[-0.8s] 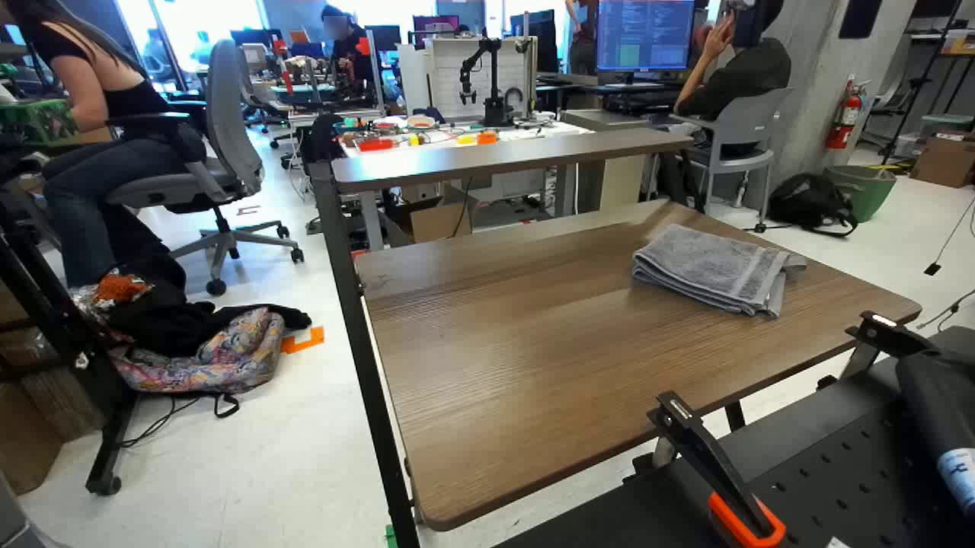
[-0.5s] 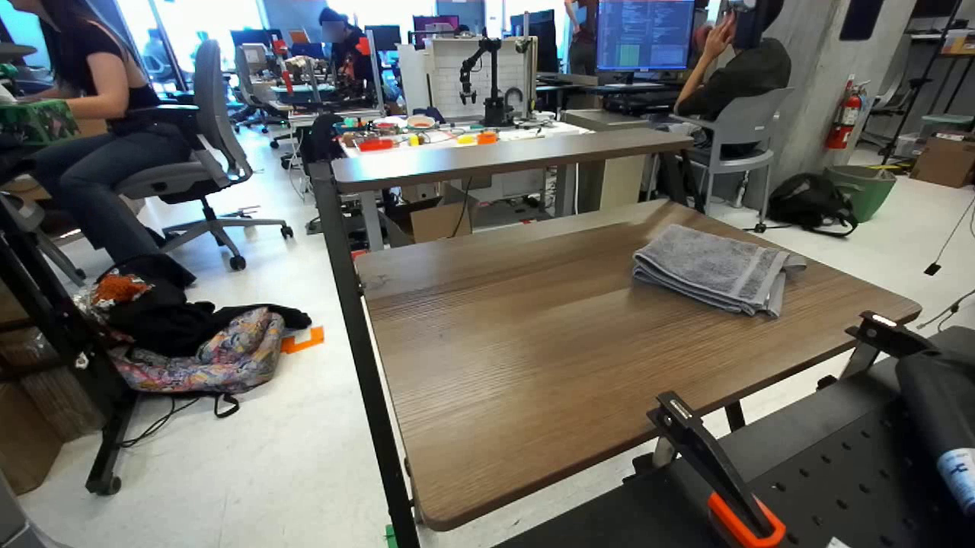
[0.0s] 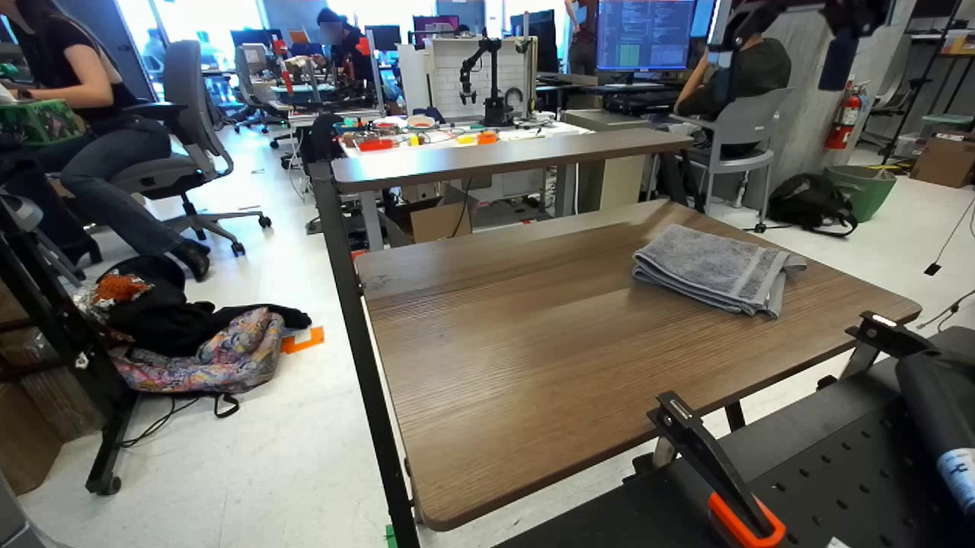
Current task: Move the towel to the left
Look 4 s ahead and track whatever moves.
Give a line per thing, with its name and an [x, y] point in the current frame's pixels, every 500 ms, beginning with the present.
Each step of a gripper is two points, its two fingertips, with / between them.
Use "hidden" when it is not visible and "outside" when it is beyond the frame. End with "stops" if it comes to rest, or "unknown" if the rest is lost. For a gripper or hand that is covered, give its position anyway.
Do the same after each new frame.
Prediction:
folded gray towel: [718, 269] [718, 269] [708, 269] [699, 268] [682, 267] [609, 272] [542, 276] [514, 272] [506, 268]
gripper: [829, 88]/[732, 100] [800, 158]/[716, 168] [793, 210]/[719, 213] [781, 258]/[711, 258] [729, 275]/[664, 274] [658, 294]/[595, 290] [586, 299]/[525, 291] [554, 279]/[497, 268] unknown

